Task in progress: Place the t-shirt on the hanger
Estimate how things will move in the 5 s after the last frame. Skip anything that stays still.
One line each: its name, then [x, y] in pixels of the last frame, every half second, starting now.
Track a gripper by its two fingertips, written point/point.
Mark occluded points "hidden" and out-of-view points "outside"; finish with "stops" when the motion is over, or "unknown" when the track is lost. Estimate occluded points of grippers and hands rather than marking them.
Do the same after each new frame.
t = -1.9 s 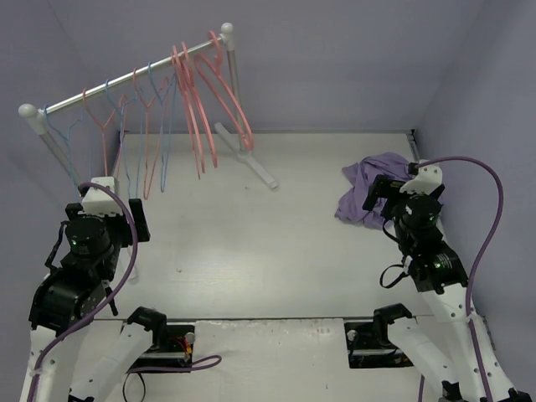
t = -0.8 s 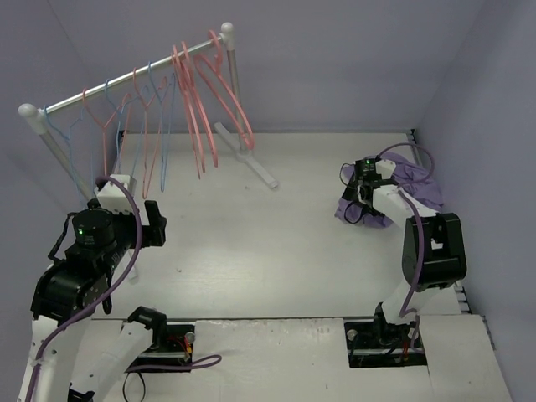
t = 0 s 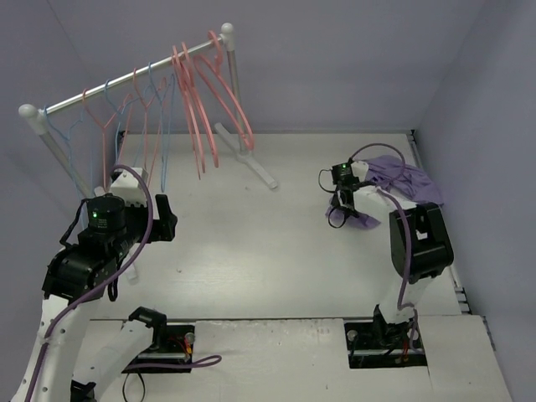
purple t-shirt: [384, 191] [339, 217] [292, 223] [293, 228] [295, 232] [294, 233] [294, 233] [294, 233] [293, 233] [291, 231] [278, 214]
robot's left gripper: [147, 215]/[175, 216] [157, 205]/[184, 207] [172, 212]/[197, 216] [216, 229]/[238, 232] [244, 221]/[264, 226] [256, 227]/[273, 235] [253, 233]/[268, 242] [261, 240]/[261, 240] [258, 231]/[258, 231] [254, 230]/[254, 230] [246, 225]/[246, 225]
robot's right gripper: [342, 206]/[342, 206] [293, 196]/[293, 196] [276, 190]/[277, 190] [308, 224]/[313, 225] [303, 218]/[321, 220] [311, 206]/[330, 205] [308, 218]/[326, 215] [306, 229]/[322, 225] [294, 249]/[309, 244] [285, 259]/[301, 254] [298, 244]/[298, 244]

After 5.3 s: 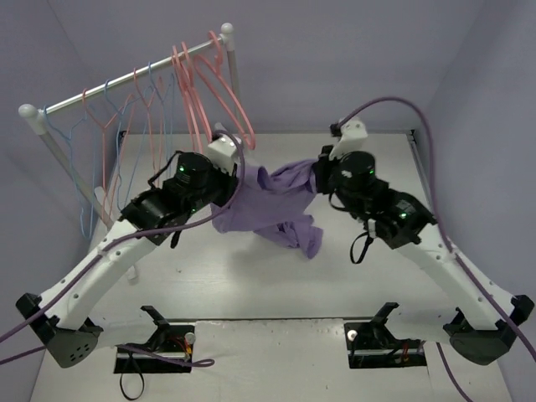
purple t-shirt: [270, 203] [267, 210] [263, 248] [259, 251] stops
pink plastic hanger: [224, 93] [224, 93] [224, 93] [224, 93] [224, 93] [224, 93] [223, 93] [222, 92] [226, 88] [246, 109] [282, 165]
robot's left gripper: [238, 183]/[238, 183] [217, 159]/[217, 159] [225, 239]/[225, 239] [222, 223]/[234, 224] [206, 199]/[226, 200] [196, 216]/[217, 218] [195, 220]/[216, 222] [195, 220]/[216, 222] [196, 220]/[217, 223] [203, 223]/[223, 226] [222, 234]/[241, 235]
robot's right gripper: [314, 165]/[314, 165] [326, 149]/[326, 149] [312, 221]/[312, 221] [303, 230]/[312, 229] [286, 172]/[309, 166] [237, 121]/[260, 109] [232, 116]/[243, 110] [237, 111]/[237, 111] [242, 110]/[243, 110] [259, 117]/[260, 117] [308, 183]/[309, 183]

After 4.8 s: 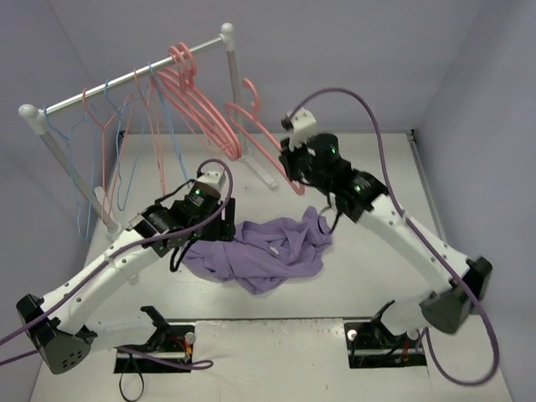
purple t-shirt: [257, 250] [257, 250] [257, 250] [257, 250] [256, 249] [255, 248] [252, 246] [250, 246] [245, 238] [240, 231] [235, 219]
pink plastic hanger: [263, 141] [305, 192] [310, 199] [311, 204] [304, 211] [296, 220] [289, 234] [282, 239] [274, 222] [276, 208] [274, 179]
robot's left gripper: [212, 228]/[232, 231] [225, 230]/[242, 230] [230, 231]/[245, 231] [230, 232]/[242, 233] [234, 229]/[234, 229] [224, 214]/[224, 214] [207, 207]/[207, 207] [213, 206]/[213, 206] [221, 180]/[221, 180] [229, 175]/[229, 175] [249, 153]/[249, 153]
robot's right gripper: [282, 156]/[283, 156] [321, 208]/[321, 208] [326, 215]/[327, 215] [327, 220]/[328, 220] [327, 225]/[327, 224] [319, 237]/[319, 237] [320, 251]/[320, 250] [315, 254]/[316, 254] [313, 237]/[313, 236] [317, 223]/[317, 222] [311, 198]/[311, 197]

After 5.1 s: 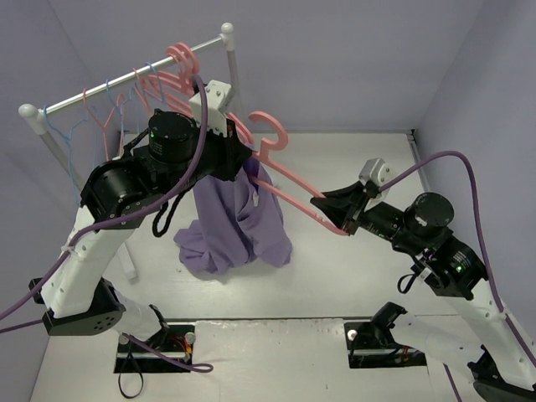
purple t-shirt: [234, 217] [237, 209] [240, 205] [242, 205] [236, 207] [234, 209] [230, 218] [227, 222] [221, 224] [215, 224] [220, 222]
pink plastic hanger: [274, 175] [278, 169] [282, 167] [278, 166] [265, 170] [260, 175] [252, 183] [247, 191] [241, 197] [241, 193] [241, 173]
robot's left gripper: [249, 151]/[249, 151] [248, 129]/[248, 129] [272, 125]/[272, 125] [262, 121]/[275, 124] [230, 116]/[248, 127] [209, 122]/[220, 143] [222, 141]/[226, 167] [225, 170]/[225, 177] [222, 190]/[222, 191] [222, 197]/[222, 197] [227, 184]/[227, 185]
robot's right gripper: [311, 196]/[311, 195] [320, 197]/[321, 196] [316, 194]/[317, 194] [310, 191]/[310, 191] [302, 194]/[303, 193] [297, 199]/[298, 198] [293, 205]/[293, 205] [290, 210]/[291, 210] [292, 212]/[292, 210] [306, 201]/[328, 183] [330, 186]/[348, 180]

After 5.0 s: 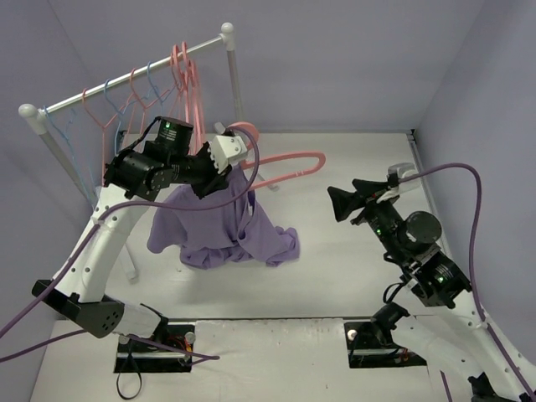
purple t-shirt: [219, 222] [224, 219] [228, 218] [231, 219] [231, 219] [231, 222] [231, 226] [233, 228] [237, 224] [247, 216] [255, 212]
pink plastic hanger: [240, 173] [245, 165] [250, 163] [254, 166] [253, 166] [247, 175] [240, 186] [236, 198] [238, 199] [250, 186] [261, 188]
robot's left gripper: [227, 184]/[227, 185] [237, 175]/[237, 176] [239, 175]/[240, 175] [242, 176]/[242, 176] [242, 176]/[242, 176] [241, 177]/[241, 177] [223, 191]/[223, 191] [218, 212]/[218, 212] [220, 212]/[220, 212] [235, 195]/[235, 195] [249, 197]/[249, 198]
robot's right gripper: [330, 186]/[348, 180] [278, 208]/[288, 206] [256, 221]/[267, 221] [251, 220]/[261, 221] [250, 224]/[257, 225] [253, 225]/[253, 225] [296, 206]/[296, 206] [319, 188]/[319, 188] [317, 168]/[317, 168] [295, 154]/[295, 154] [289, 148]/[289, 148]

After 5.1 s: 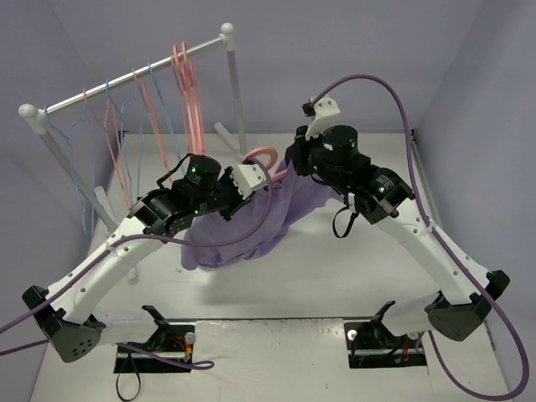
purple t-shirt: [256, 211] [254, 218] [253, 221] [249, 225] [246, 227] [247, 229] [250, 233] [253, 236] [266, 234] [279, 229] [303, 199]
pink plastic hanger: [264, 188] [261, 193] [258, 196] [252, 200] [250, 203] [251, 206] [252, 210] [252, 213] [263, 208] [275, 197] [308, 144]
robot's left gripper: [249, 198]/[250, 198] [252, 204]/[252, 204] [245, 204]/[245, 205] [236, 212]/[236, 212] [234, 215]/[234, 216] [236, 217]/[236, 217] [236, 221]/[237, 222] [232, 215]/[233, 218] [214, 195]/[220, 210] [183, 155]/[200, 176] [171, 145]/[192, 162]
robot's right gripper: [289, 149]/[289, 149] [287, 164]/[289, 163] [301, 170]/[313, 159] [294, 203]/[304, 182] [293, 211]/[300, 191] [295, 205]/[302, 184] [289, 205]/[292, 193] [289, 212]/[290, 211] [300, 211]/[301, 210] [313, 208]/[313, 207] [343, 169]/[344, 168]

